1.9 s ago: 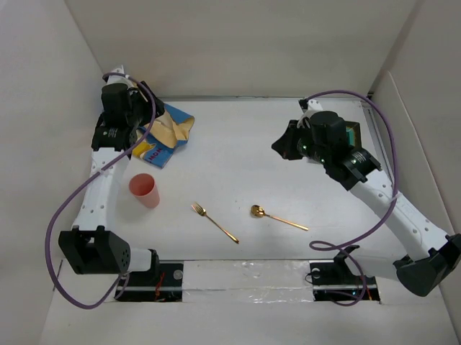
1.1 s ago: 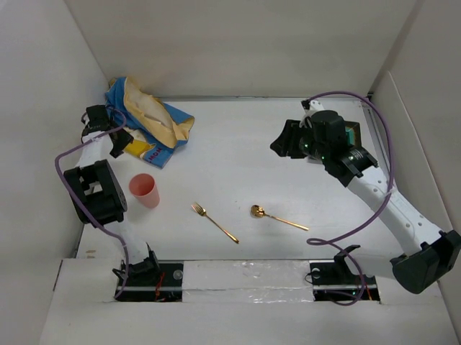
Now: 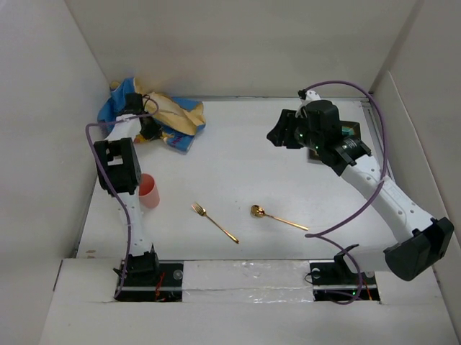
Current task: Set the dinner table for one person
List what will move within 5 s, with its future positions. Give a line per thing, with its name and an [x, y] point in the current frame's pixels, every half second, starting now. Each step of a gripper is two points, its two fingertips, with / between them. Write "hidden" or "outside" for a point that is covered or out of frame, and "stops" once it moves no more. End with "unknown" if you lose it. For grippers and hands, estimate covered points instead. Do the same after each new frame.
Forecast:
blue Pikachu placemat: [153, 117] [205, 124] [217, 133] [220, 134] [223, 136] [234, 141] [236, 142] [240, 138] [238, 133] [228, 127] [230, 100]
robot's left gripper: [162, 137]/[163, 135] [231, 132]/[233, 132] [254, 160]/[263, 159] [200, 154]/[212, 148] [187, 172]/[201, 164] [183, 188]/[195, 180] [185, 182]/[190, 177] [185, 172]/[186, 171] [165, 102]/[167, 101] [164, 72]/[166, 70] [156, 73]/[158, 71]
robot's right gripper: [268, 135]/[279, 135] [282, 131]/[282, 131] [277, 148]/[290, 153] [281, 155]/[291, 163] [284, 155]/[284, 155] [298, 161]/[298, 161] [297, 161]/[297, 161] [297, 160]/[297, 160] [310, 125]/[310, 125] [303, 76]/[303, 76] [304, 72]/[304, 72]

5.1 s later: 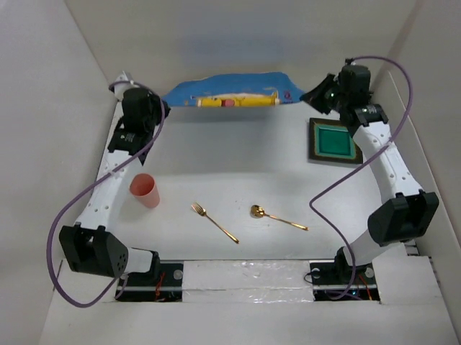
blue Pikachu placemat: [232, 91] [237, 133] [238, 149] [237, 154] stops
square green plate: [335, 140] [335, 140] [335, 140] [335, 140] [335, 140] [335, 140] [334, 140] [335, 128] [325, 133] [233, 148] [232, 150]
robot's left gripper: [163, 103]/[165, 102] [182, 172]/[183, 171] [179, 177]/[181, 176] [178, 181]/[180, 179] [177, 176]/[182, 173] [188, 136]/[193, 134] [208, 129]/[214, 128] [204, 126]/[211, 125] [199, 114]/[210, 112] [198, 118]/[209, 117] [195, 124]/[205, 122]
robot's right gripper: [302, 98]/[302, 98] [296, 171]/[296, 171] [300, 183]/[300, 183] [300, 186]/[301, 187] [313, 170]/[315, 171] [333, 155]/[335, 166] [335, 152]/[335, 162] [340, 143]/[340, 143] [338, 136]/[338, 136] [255, 148]/[255, 148] [252, 150]/[252, 150]

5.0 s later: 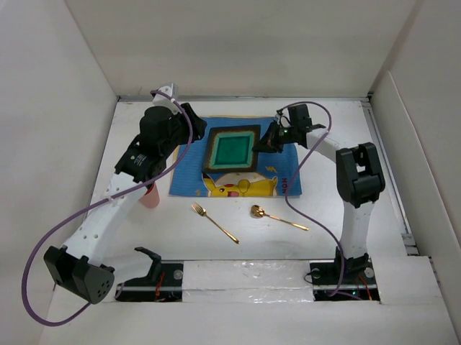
square green plate: [232, 149] [233, 157] stops
pink cup: [145, 190] [145, 190] [145, 190] [145, 190] [145, 190] [144, 193] [186, 130] [280, 107] [280, 116] [283, 121] [283, 121]
robot's left gripper: [195, 124]/[205, 122] [194, 124]/[204, 123] [187, 102]/[190, 102] [147, 107]/[158, 103] [141, 128]/[152, 125] [143, 133]/[153, 130] [153, 131]/[163, 128] [201, 127]/[203, 127] [211, 146]/[217, 146] [210, 152]/[216, 152] [209, 153]/[212, 153]
robot's right gripper: [252, 149]/[252, 149] [253, 155]/[256, 157] [269, 136]/[269, 136] [163, 153]/[171, 152] [147, 174]/[161, 170] [155, 185]/[155, 185] [203, 125]/[203, 125] [292, 108]/[292, 108] [293, 113]/[293, 113] [293, 117]/[298, 118] [301, 109]/[301, 109]

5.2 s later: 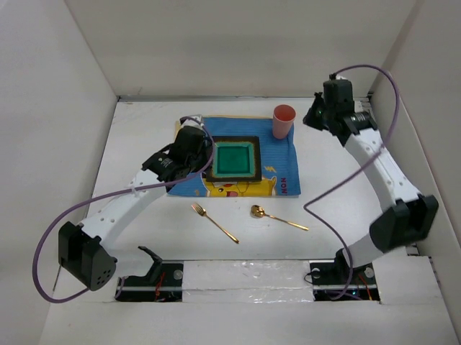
gold fork: [215, 222] [215, 222] [215, 222] [215, 222] [215, 223] [211, 216] [196, 183] [192, 156] [194, 154] [190, 155] [190, 155]
robot's left gripper: [206, 162]/[209, 161] [198, 197]/[202, 196] [208, 221]/[222, 217] [208, 225]/[217, 220] [212, 221]/[216, 219] [207, 224]/[209, 223] [184, 171]/[187, 170] [191, 149]/[193, 150] [194, 149]/[196, 149] [188, 150]/[194, 151] [187, 129]/[196, 129]
robot's right gripper: [303, 119]/[303, 119] [268, 196]/[268, 196] [269, 211]/[278, 211] [268, 212]/[277, 212] [267, 213]/[275, 212] [270, 203]/[278, 203] [271, 201]/[279, 201] [276, 202]/[283, 203] [277, 202]/[285, 203] [277, 210]/[284, 210] [270, 218]/[281, 217]

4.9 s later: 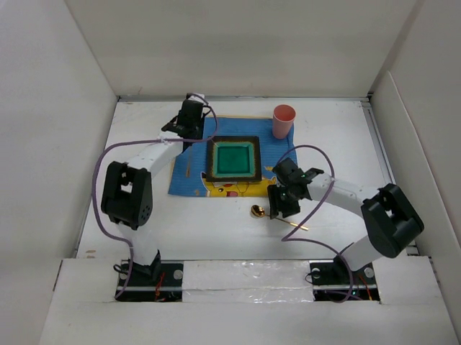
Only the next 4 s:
gold spoon: [278, 218] [277, 222] [268, 230] [261, 232] [267, 206] [276, 164] [272, 154] stops
robot's left gripper: [187, 133]/[196, 134] [183, 110]/[194, 110] [186, 117]/[196, 117] [186, 123]/[195, 123] [184, 129]/[194, 129] [189, 133]/[198, 133] [190, 134]/[199, 134] [189, 134]/[199, 134] [178, 115]/[189, 113]
robot's right gripper: [271, 218]/[282, 217] [269, 215]/[273, 215] [259, 222]/[265, 221] [260, 227]/[260, 227] [268, 195]/[268, 195] [276, 155]/[276, 155] [273, 148]/[273, 148] [268, 150]/[274, 149] [249, 124]/[274, 124]

